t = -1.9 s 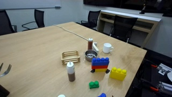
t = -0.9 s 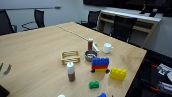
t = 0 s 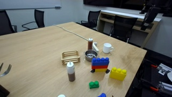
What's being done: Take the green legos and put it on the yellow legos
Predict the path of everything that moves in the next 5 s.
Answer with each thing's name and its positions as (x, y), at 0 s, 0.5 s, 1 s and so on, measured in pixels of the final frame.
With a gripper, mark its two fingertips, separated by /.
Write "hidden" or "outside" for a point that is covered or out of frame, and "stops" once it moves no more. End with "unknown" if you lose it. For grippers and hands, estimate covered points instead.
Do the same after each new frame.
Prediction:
gripper: (142, 26)/(142, 30) (135, 33)/(139, 40) (118, 51)/(125, 62) (116, 55)/(125, 67) (115, 58)/(123, 70) (102, 68)/(110, 82) (95, 73)/(102, 85) (95, 74)/(103, 86) (95, 80)/(103, 92) (91, 78)/(99, 89) (88, 75)/(93, 87)

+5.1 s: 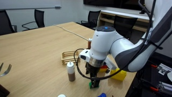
green lego block: (94, 85) (94, 85) (94, 85) (94, 84) (93, 82) (95, 77) (98, 71) (108, 69) (112, 68) (117, 66) (119, 66)
gripper: (87, 74)/(91, 86) (88, 76)/(93, 89) (90, 79)/(95, 91) (91, 82)/(93, 88) (90, 80)/(91, 85) (91, 76)/(93, 81) (96, 69)/(96, 73) (105, 67)/(105, 71) (109, 66)/(110, 69) (115, 64)/(115, 67) (117, 64)/(118, 67)

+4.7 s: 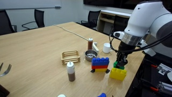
green lego block: (119, 65) (119, 67) (119, 68) (118, 68) (118, 68) (118, 69) (117, 69) (117, 68) (117, 67) (118, 68) (119, 68)

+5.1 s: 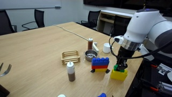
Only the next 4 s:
gripper: (116, 67)/(117, 70) (114, 68)/(115, 71) (114, 66)/(114, 70) (115, 68)/(116, 75) (110, 62)/(111, 71) (110, 62)/(111, 71) (110, 60)/(110, 68) (112, 54)/(112, 63) (115, 54)/(115, 63)

